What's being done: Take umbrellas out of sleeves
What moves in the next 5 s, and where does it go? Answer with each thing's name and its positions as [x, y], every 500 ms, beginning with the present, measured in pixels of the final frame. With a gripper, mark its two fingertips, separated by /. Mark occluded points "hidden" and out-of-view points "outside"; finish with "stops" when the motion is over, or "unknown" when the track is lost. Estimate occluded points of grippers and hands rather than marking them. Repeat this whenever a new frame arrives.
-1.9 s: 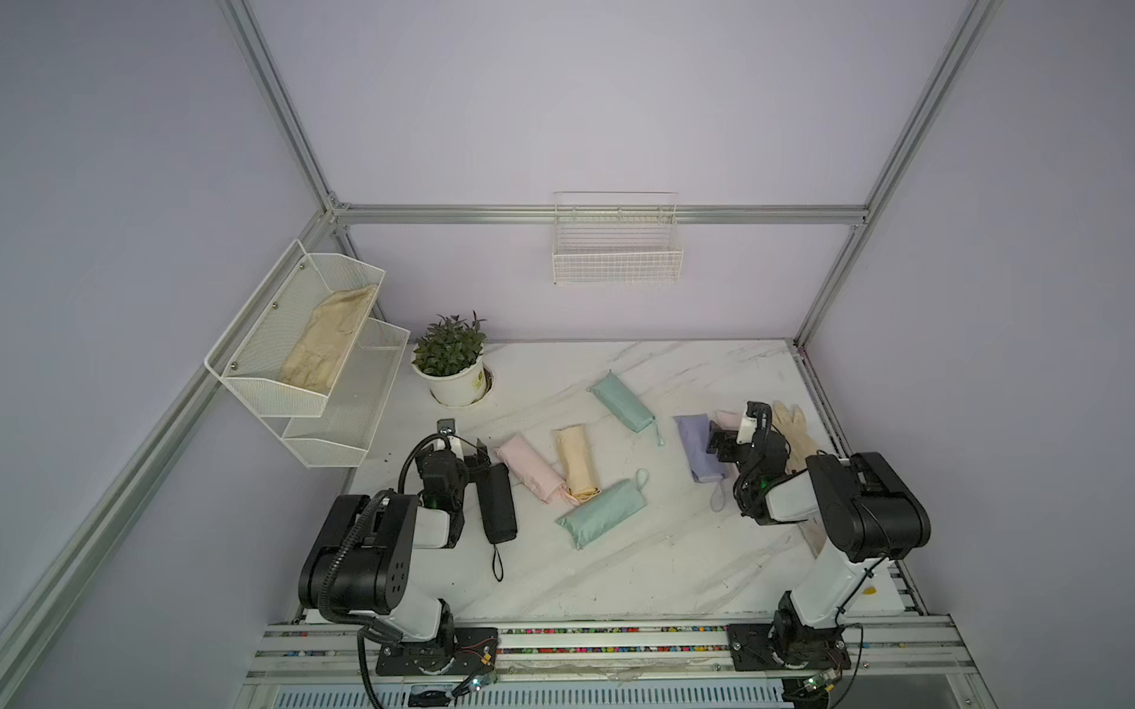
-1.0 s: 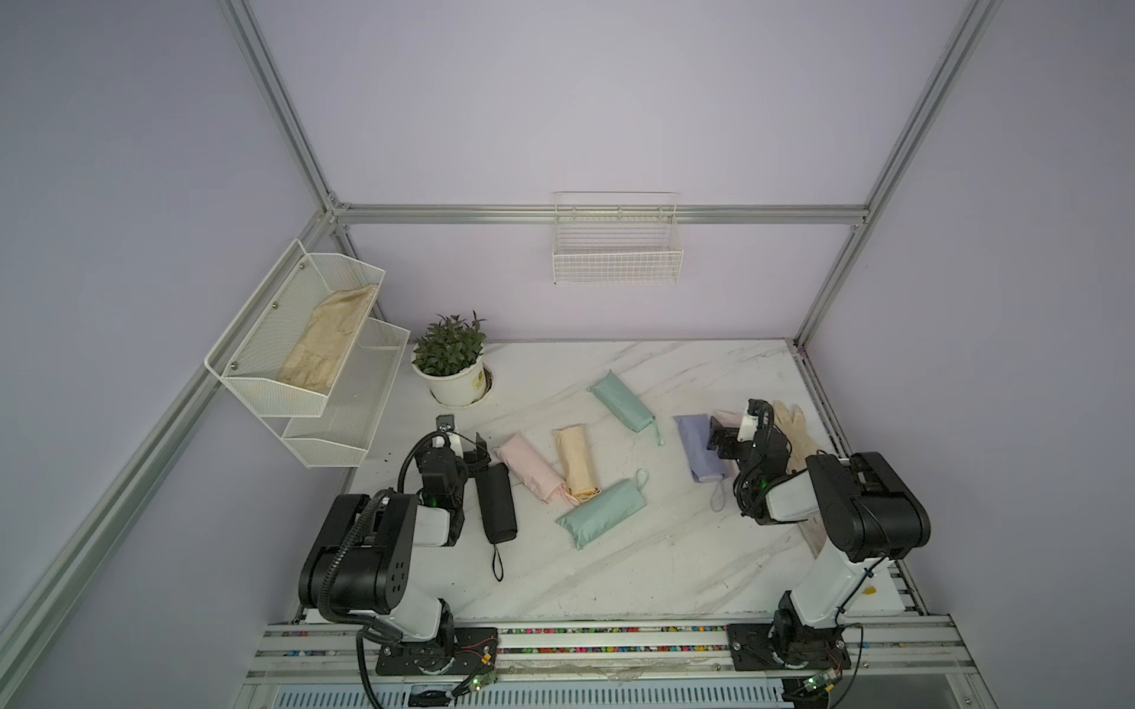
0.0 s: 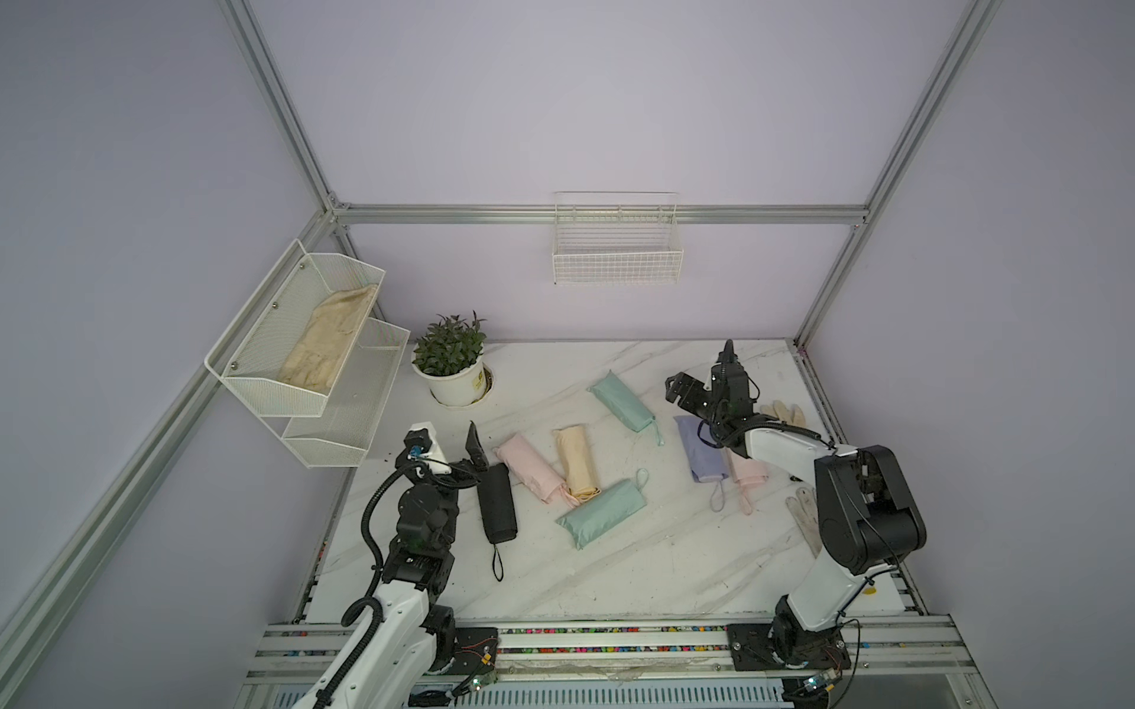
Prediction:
robot's left gripper: [423, 433]/[473, 425] [453, 445]/[496, 436] [460, 457]/[502, 447] [468, 460]/[506, 446] [471, 479]/[507, 462] [480, 508]/[515, 487] [480, 522]/[515, 500] [481, 530]/[517, 507] [496, 533]/[534, 514] [519, 521]/[558, 506] [493, 504]/[536, 490]
robot's right gripper: [669, 380]/[699, 396] [657, 417]/[682, 433] [614, 430]/[641, 436] [565, 452]/[593, 450] [537, 473]/[563, 465] [530, 492]/[556, 481] [573, 498]/[602, 480] [617, 492]/[654, 478] [626, 493]/[664, 482] stops

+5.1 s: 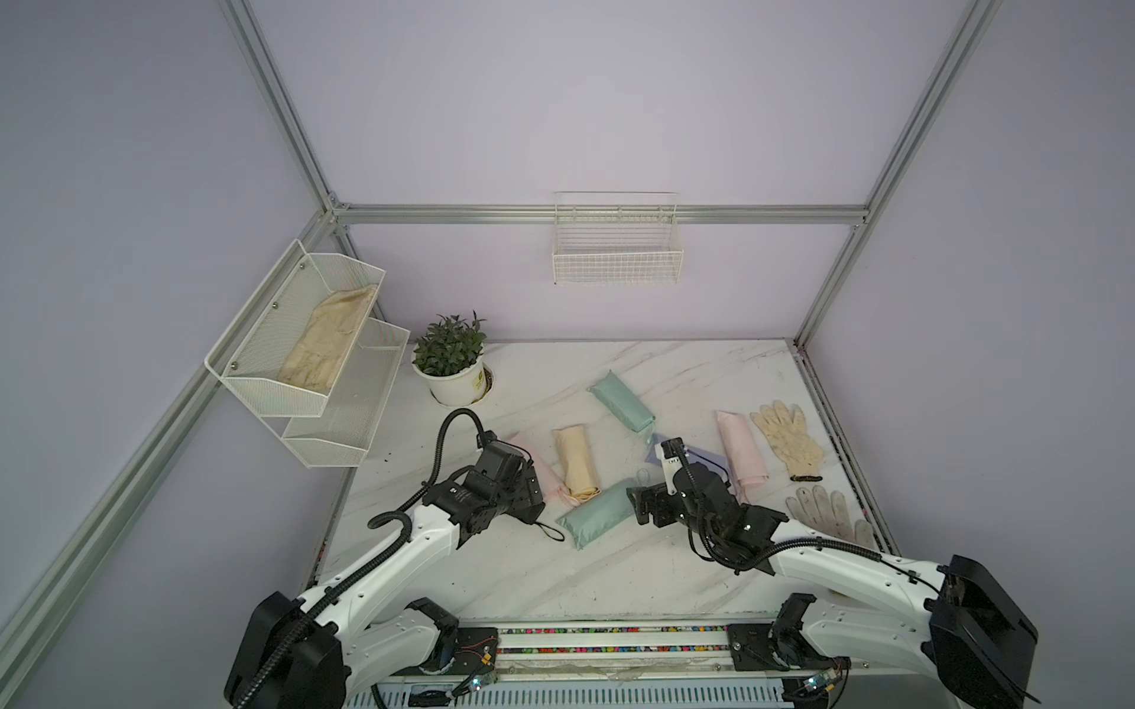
robot's left gripper: [494, 495]/[535, 484] [484, 487]/[529, 480] [483, 495]/[527, 490] [491, 513]/[534, 507] [500, 521]/[543, 515] [507, 531]/[550, 523] [518, 539]/[562, 532] [503, 512]/[549, 500] [483, 491]/[525, 473] stops
robot's right gripper: [628, 491]/[666, 480] [628, 491]/[666, 480] [629, 491]/[667, 480] [629, 491]/[667, 481] [629, 491]/[667, 481] [629, 491]/[667, 481] [629, 491]/[667, 481] [615, 503]/[649, 491] [544, 534]/[569, 522] [527, 555]/[540, 548] [539, 545]/[545, 542]

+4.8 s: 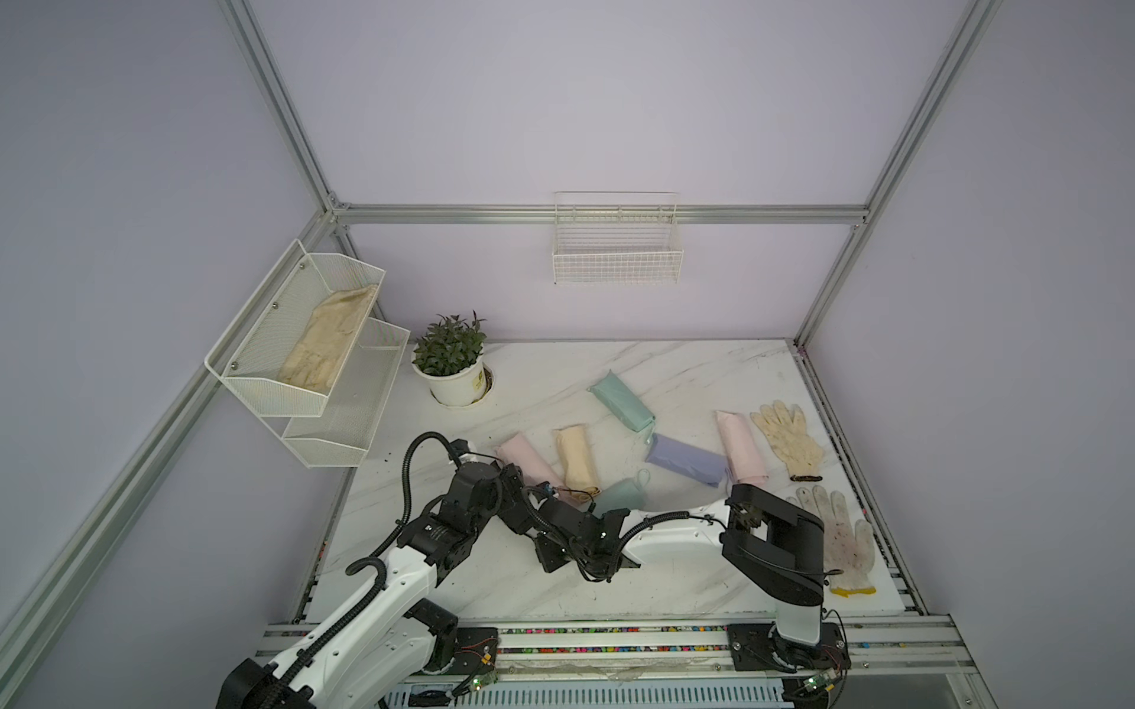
robot's left gripper: [479, 490]/[519, 472] [478, 489]/[518, 471] [477, 493]/[517, 474] [480, 498]/[519, 479] [479, 499]/[519, 481] [469, 498]/[508, 477] [467, 501]/[506, 479] [474, 507]/[512, 486] [472, 515]/[506, 490] [472, 509]/[493, 485] [478, 504]/[490, 489]
robot's right gripper: [536, 547]/[544, 543] [542, 543]/[543, 543] [543, 545]/[544, 545] [559, 553]/[560, 552] [555, 553]/[562, 549] [549, 554]/[556, 550] [555, 557]/[558, 555] stops

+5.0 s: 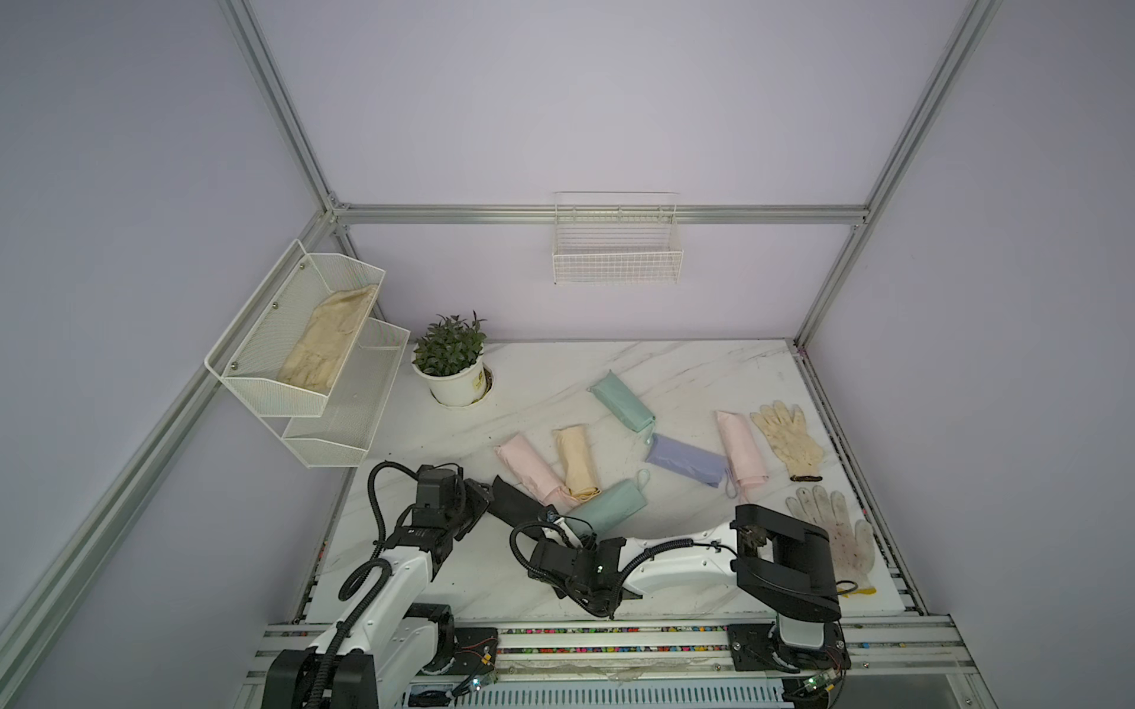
black umbrella sleeve: [518, 507] [518, 507] [518, 507] [518, 507] [517, 507] [515, 506] [510, 502] [499, 496] [488, 489] [487, 487] [491, 476]
robot's left gripper: [478, 504]/[490, 489] [478, 511]/[489, 497] [476, 508]/[489, 490] [482, 501]/[489, 489] [484, 495]/[485, 494] [483, 496]/[483, 495] [470, 472]/[470, 471] [453, 464]/[453, 463] [450, 449]/[450, 448] stops
robot's right gripper: [561, 559]/[561, 558] [560, 559]/[561, 559] [560, 559]/[561, 559] [560, 560]/[561, 560] [561, 561]/[562, 560] [573, 565]/[573, 565] [571, 566]/[572, 566] [544, 569]/[545, 569] [530, 566]/[531, 565] [539, 564]/[539, 563] [555, 545]/[555, 545]

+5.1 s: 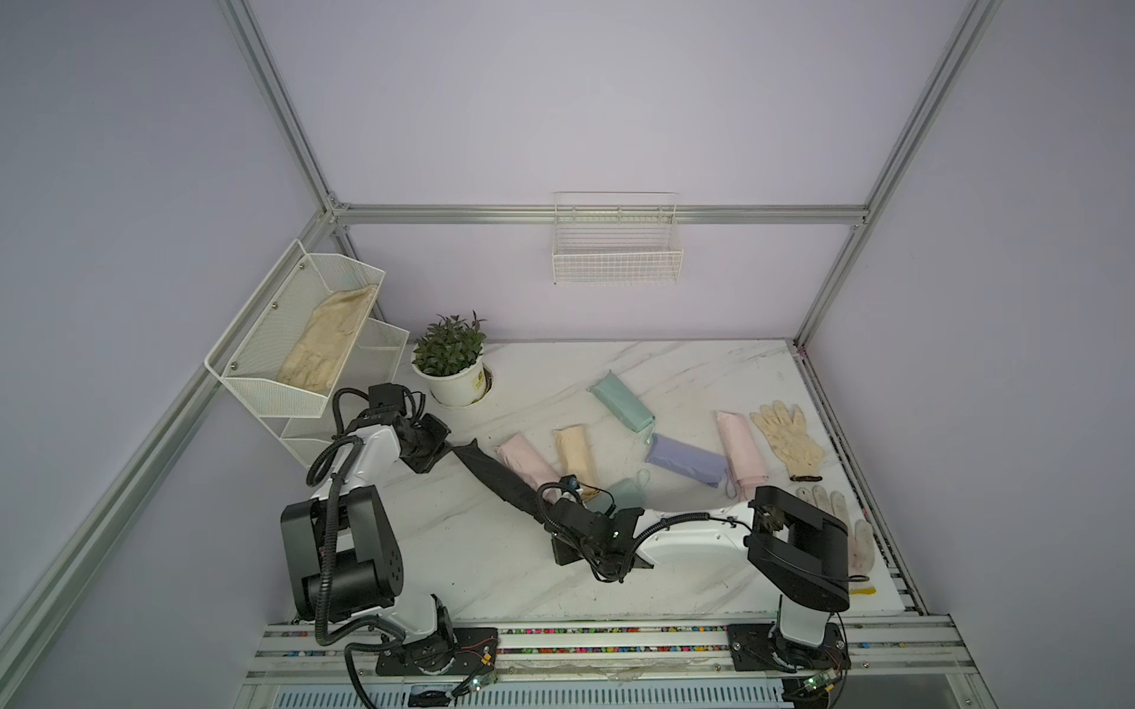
black umbrella: [532, 503] [523, 512] [521, 514] [519, 515] [513, 519] [514, 521] [514, 521] [505, 522] [472, 523] [445, 525] [443, 525]
black umbrella sleeve: [491, 473] [444, 445] [443, 429] [446, 436] stops
robot's left gripper: [449, 445]/[449, 445] [416, 403]/[417, 403] [420, 393]/[421, 392] [415, 394]/[436, 372] [421, 400]/[442, 380] [443, 440]/[462, 422] [452, 460]/[471, 445] [454, 458]/[474, 447] [447, 449]/[468, 436] stops
robot's right gripper: [561, 539]/[562, 539] [571, 550]/[572, 550] [566, 560]/[567, 560] [559, 562]/[559, 562] [495, 574]/[500, 571] [498, 531]/[525, 518] [502, 533]/[535, 514] [493, 523]/[507, 516] [460, 524]/[475, 522] [429, 518]/[455, 519] [499, 512]/[527, 510]

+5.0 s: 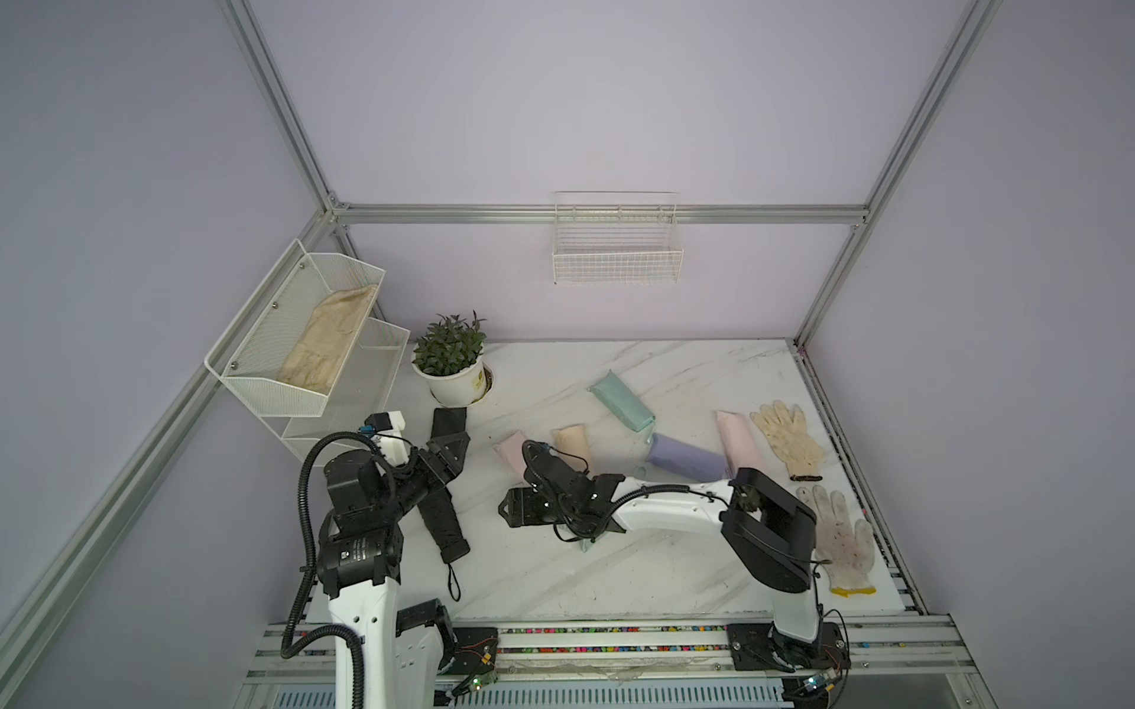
mint green sleeved umbrella: [603, 512] [635, 503] [640, 502] stops
robot's left gripper: [446, 451]/[467, 437] [463, 464]/[482, 448] [481, 469]/[500, 452] [486, 468]/[506, 450] [487, 466]/[506, 448] [488, 465]/[507, 447] [490, 466]/[509, 448] [497, 475]/[515, 456] [505, 453]/[516, 437] [511, 441]/[512, 441] [508, 441]/[508, 441]
robot's right gripper: [499, 512]/[527, 510] [576, 502]/[603, 504] [557, 498]/[573, 496] [569, 488]/[585, 487] [571, 492]/[585, 492] [567, 507]/[568, 507] [572, 510]/[573, 509] [572, 514]/[572, 514] [574, 515]/[575, 515] stops

